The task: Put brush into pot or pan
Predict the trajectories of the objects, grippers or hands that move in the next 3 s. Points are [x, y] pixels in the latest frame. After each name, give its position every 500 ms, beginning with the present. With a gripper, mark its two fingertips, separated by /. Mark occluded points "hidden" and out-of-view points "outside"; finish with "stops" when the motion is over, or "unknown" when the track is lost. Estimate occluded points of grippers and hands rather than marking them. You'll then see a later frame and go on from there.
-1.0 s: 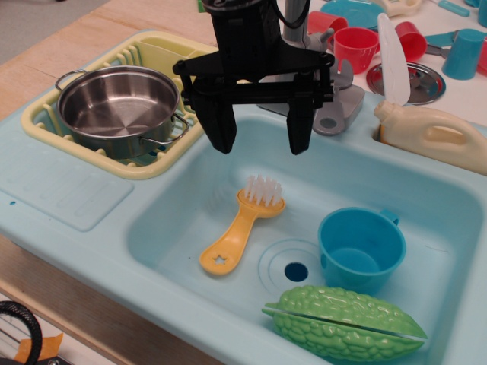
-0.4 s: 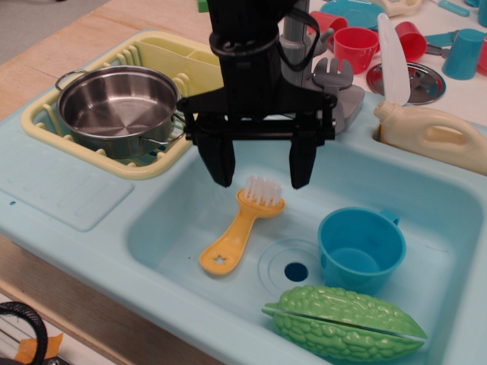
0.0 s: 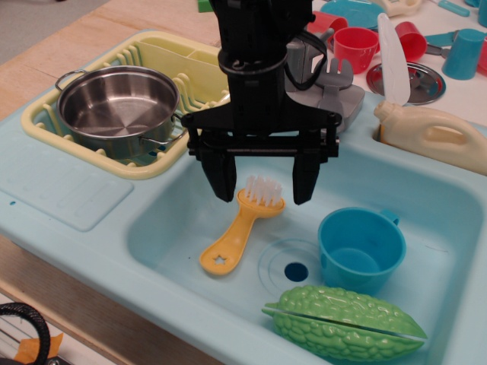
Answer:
yellow dish brush: [243, 224] [243, 224] [243, 224] [262, 215] [272, 210] [253, 185] [228, 139]
black robot gripper: [228, 202]/[301, 204] [224, 217]/[295, 218] [223, 230]/[291, 230] [246, 231]/[290, 231] [260, 232]/[288, 232] [238, 209]/[269, 209] [211, 167]/[244, 167]

